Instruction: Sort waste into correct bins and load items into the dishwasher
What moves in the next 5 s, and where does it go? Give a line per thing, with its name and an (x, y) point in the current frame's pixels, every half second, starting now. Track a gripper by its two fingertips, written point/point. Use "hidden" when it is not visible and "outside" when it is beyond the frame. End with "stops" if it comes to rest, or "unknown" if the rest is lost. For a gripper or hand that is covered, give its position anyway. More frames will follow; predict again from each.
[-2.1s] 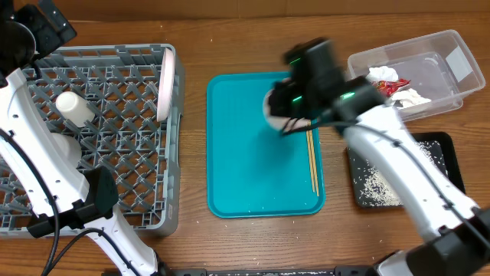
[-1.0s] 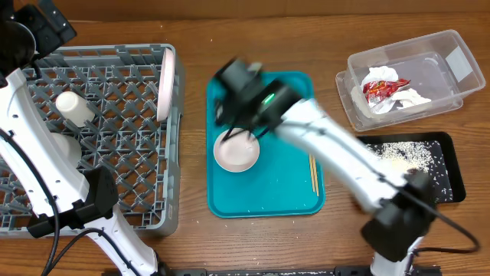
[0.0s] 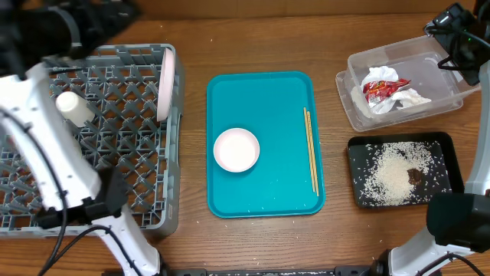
pink bowl: (237, 150) (237, 150) (237, 150) (237, 150) (240, 140) (167, 83) (111, 102) (115, 112) (104, 116) (115, 120) (112, 123)
robot's left gripper: (125, 31)/(153, 11) (250, 100)/(283, 101) (252, 152)/(280, 156) (257, 155)/(265, 156) (265, 142)/(265, 142) (199, 74)/(199, 74) (119, 90)/(119, 90) (121, 105)/(121, 105) (102, 111)/(102, 111) (114, 118)/(114, 118) (109, 121)/(109, 121)

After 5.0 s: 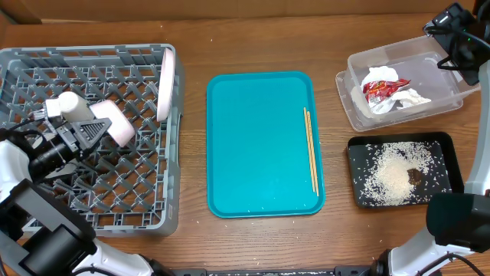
pink bowl: (112, 123) (103, 128) (100, 142) (98, 149) (99, 153) stops
robot's left gripper: (109, 121)/(109, 121) (108, 127)/(108, 127) (79, 167)/(94, 137) (82, 126)/(82, 125) (87, 153)/(87, 153) (75, 153)/(75, 153) (83, 147)/(83, 147) (80, 152)/(80, 152) (71, 134)/(92, 100) (154, 96)/(178, 89) (244, 92)/(276, 96)

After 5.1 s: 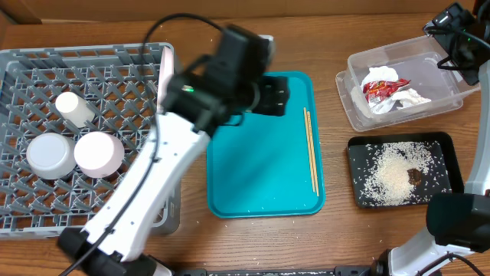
wooden chopstick: (309, 150) (309, 150) (309, 150) (309, 150) (309, 150) (309, 150) (309, 150) (308, 150) (305, 149) (302, 145) (299, 142)
robot's left gripper: (255, 90)/(287, 93) (278, 104)/(296, 102) (288, 115)/(304, 113) (295, 116)/(308, 116) (293, 126)/(306, 126) (294, 126)/(307, 125) (296, 129)/(309, 129) (296, 131)/(307, 131) (298, 132)/(304, 132) (301, 131)/(302, 131) (299, 126)/(299, 126)

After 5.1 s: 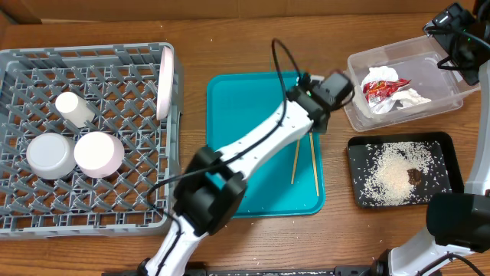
wooden chopstick: (299, 141) (195, 110) (151, 101) (145, 107) (140, 112) (145, 116) (149, 121) stops
robot's left gripper: (301, 118)/(301, 118) (220, 58)/(221, 58) (121, 70)/(121, 70) (131, 83)/(131, 83) (121, 89)/(151, 86) (155, 45)/(177, 39) (281, 67)/(302, 67) (298, 108)/(315, 107) (297, 127)/(310, 125) (300, 129)/(313, 128) (304, 130)/(306, 130)

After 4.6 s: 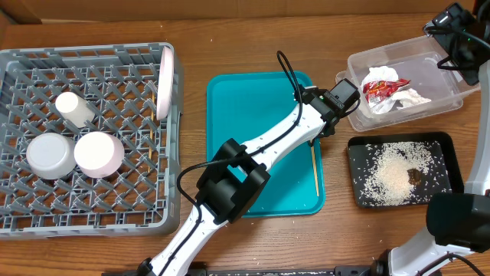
wooden chopstick: (313, 153) (309, 158) (285, 130) hidden (116, 96) (129, 102) (135, 112) (140, 121) stops
robot's left gripper: (300, 129)/(312, 128) (306, 130)/(306, 130) (303, 102)/(303, 102) (172, 29)/(172, 29) (116, 55)/(116, 55) (135, 76)/(135, 76) (138, 74)/(143, 74) (125, 69)/(144, 66) (117, 84)/(165, 80) (139, 155)/(184, 150) (146, 194)/(188, 184)

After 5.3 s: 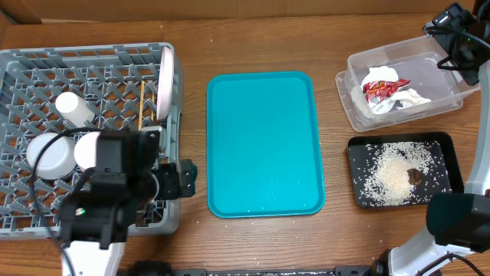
robot's left gripper: (156, 171)/(196, 169) (170, 161)/(206, 166) (166, 164)/(203, 170) (164, 162)/(202, 169) (158, 160)/(197, 167) stops
robot's right gripper: (438, 30)/(468, 65) (438, 30)/(468, 65) (438, 30)/(468, 65) (438, 30)/(468, 65) (438, 30)/(468, 65) (438, 30)/(468, 65) (438, 30)/(468, 65) (438, 30)/(468, 65) (439, 31)/(469, 66) outside/(466, 31) (418, 18)/(459, 41)

